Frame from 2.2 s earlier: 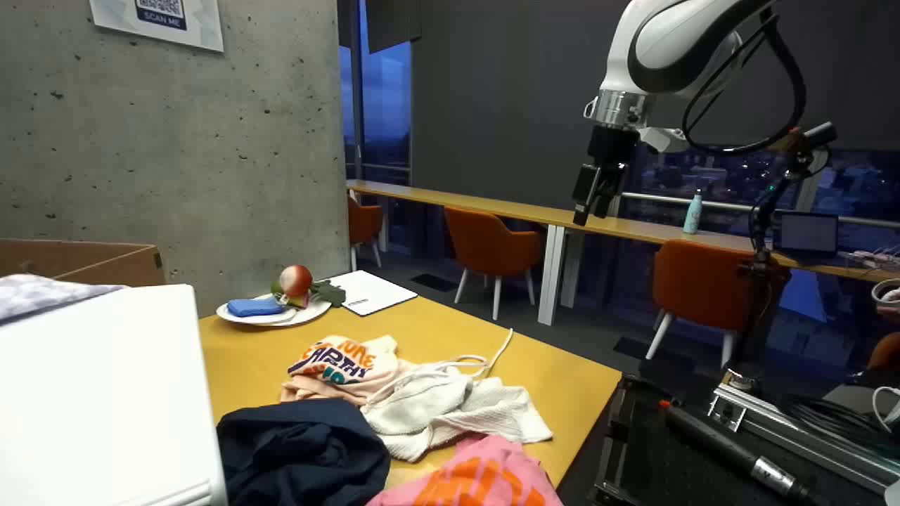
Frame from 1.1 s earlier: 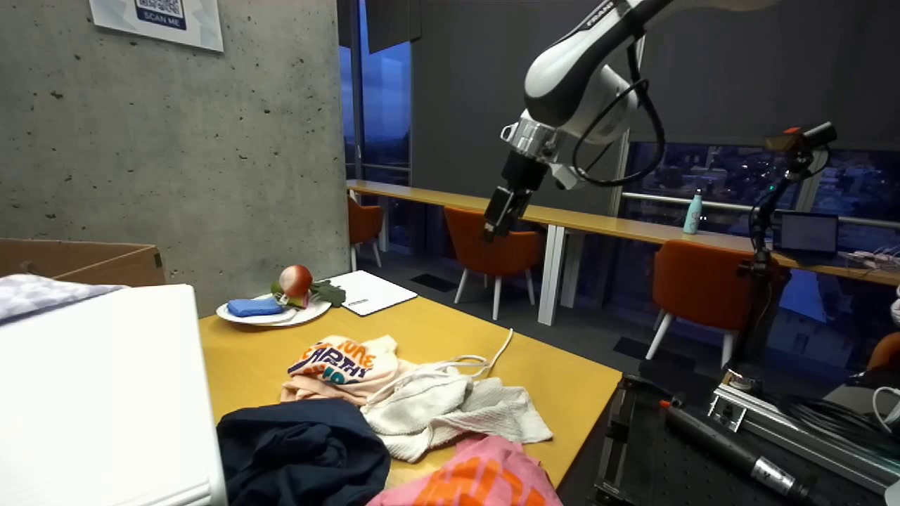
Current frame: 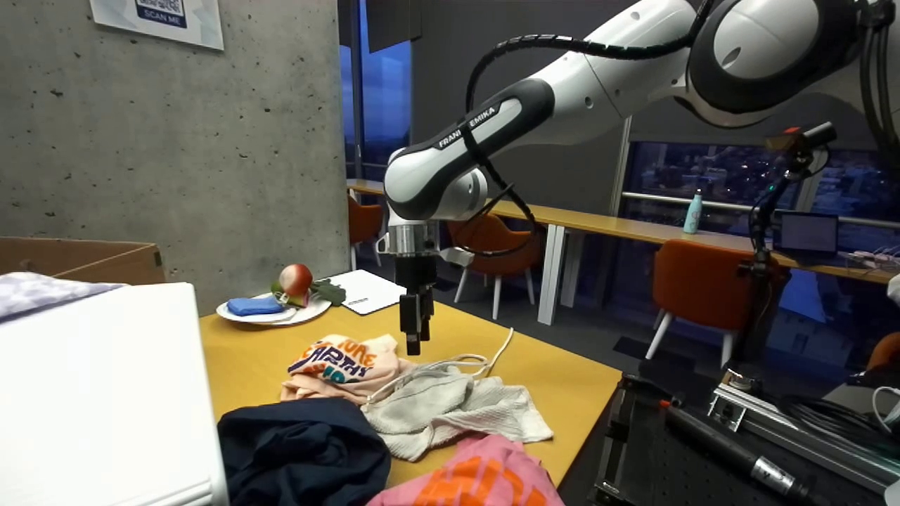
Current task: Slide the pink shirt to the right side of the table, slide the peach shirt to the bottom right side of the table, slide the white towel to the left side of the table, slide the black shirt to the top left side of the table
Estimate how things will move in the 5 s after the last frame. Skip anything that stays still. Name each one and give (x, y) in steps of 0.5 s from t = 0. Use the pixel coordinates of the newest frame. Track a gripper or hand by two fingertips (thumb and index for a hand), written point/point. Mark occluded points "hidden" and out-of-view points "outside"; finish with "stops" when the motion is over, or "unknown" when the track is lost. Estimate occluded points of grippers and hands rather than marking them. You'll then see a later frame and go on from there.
peach printed shirt: (346, 371) (346, 371) (346, 371) (346, 371) (346, 371) (346, 371) (348, 370) (364, 363) (405, 342) (436, 326) (440, 322)
human hand: outside outside (896, 353)/(897, 370) outside (895, 359)/(896, 375) (895, 365)/(897, 381) (887, 363)/(887, 381) (865, 355)/(861, 375) (849, 344)/(845, 363) (843, 330)/(838, 347) (863, 315)/(861, 331)
gripper: (425, 341)/(416, 355) (414, 352)/(409, 367) (415, 365)/(411, 384) (400, 339)/(396, 358) (397, 352)/(392, 377) (384, 348)/(375, 377) (377, 368)/(366, 400) (398, 362)/(386, 391) (431, 345)/(419, 370) (462, 326)/(451, 348) (455, 280)/(442, 301)

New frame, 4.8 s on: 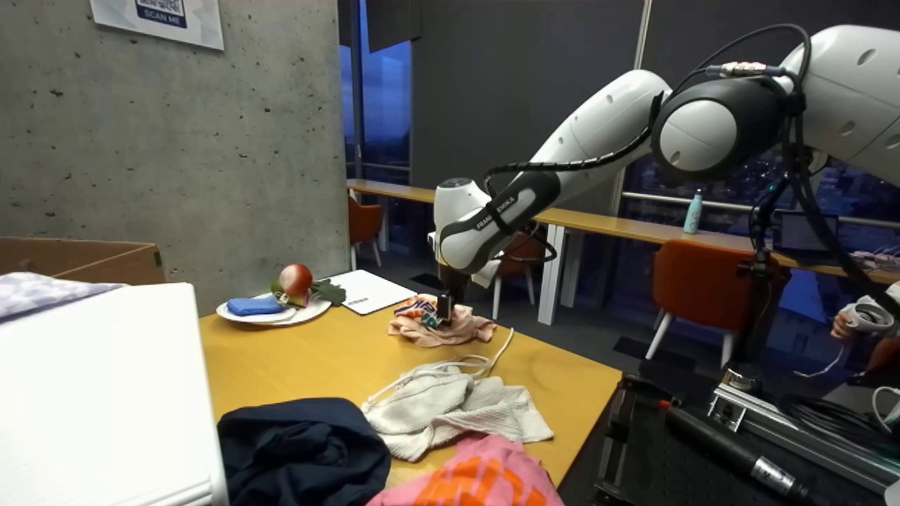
white towel: (450, 410) (450, 410) (450, 410) (450, 410) (450, 410) (450, 410) (450, 410) (464, 409) (500, 398) (532, 383) (547, 373)
human hand: (847, 318)/(841, 335) (889, 311)/(891, 327) (894, 312)/(895, 327) (891, 327)/(896, 342) (891, 342)/(896, 358) (891, 352)/(896, 369) (886, 355)/(891, 373) (882, 343)/(883, 363) (872, 333)/(871, 353) (862, 329)/(860, 347) (857, 323)/(853, 341)
gripper: (460, 303)/(448, 324) (434, 262)/(421, 279) (440, 273)/(434, 282) (494, 338)/(499, 351) (486, 366)/(493, 391) (451, 368)/(455, 397) (437, 391)/(439, 422) (451, 400)/(453, 432) (492, 390)/(498, 421) (525, 370)/(531, 400) (548, 359)/(552, 390)

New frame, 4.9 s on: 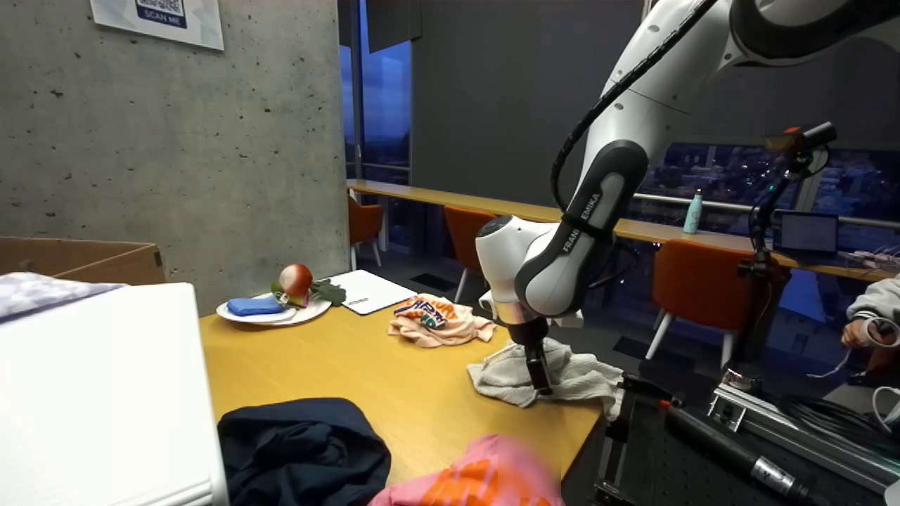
pink shirt with orange print: (475, 481) (475, 481) (475, 481) (475, 481) (475, 481) (475, 481) (472, 481) (461, 484) (435, 488) (420, 491) (420, 491)
human hand: (858, 325)/(854, 343) (857, 318)/(850, 334) (874, 318)/(874, 334) (887, 318)/(892, 335) outside outside outside outside outside outside outside
gripper: (543, 362)/(547, 393) (549, 353)/(552, 383) (542, 309)/(543, 337) (506, 298)/(507, 326) (484, 347)/(488, 381) (493, 404)/(507, 447) (503, 452)/(517, 500) (465, 477)/outside (410, 496)/outside outside (368, 456)/outside

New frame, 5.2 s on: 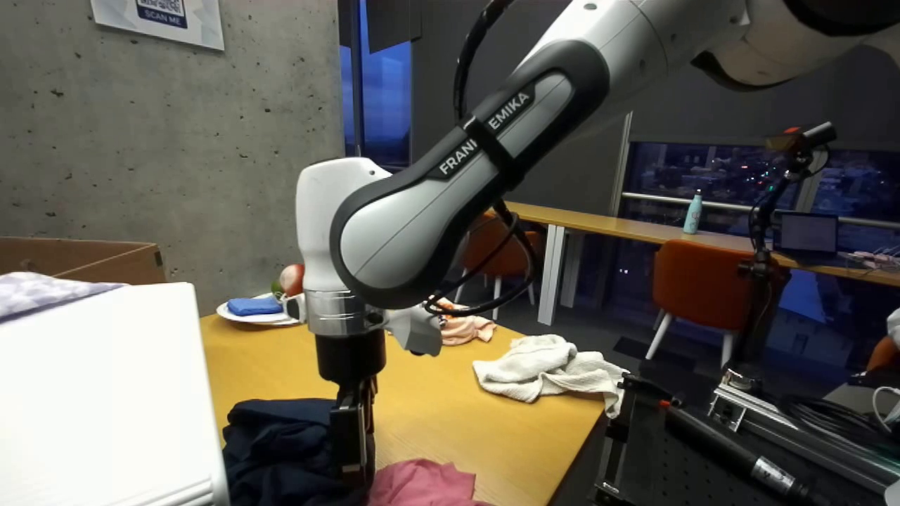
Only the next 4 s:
black shirt: (295, 457) (295, 457) (291, 455) (294, 445) (294, 430) (290, 415) (288, 413) stops
gripper: (366, 433)/(357, 482) (373, 425)/(367, 469) (353, 437)/(346, 484) (369, 415)/(364, 458) (372, 388)/(363, 426) (370, 353)/(359, 388) (364, 351)/(351, 386) (350, 344)/(333, 378) (331, 347)/(310, 382)

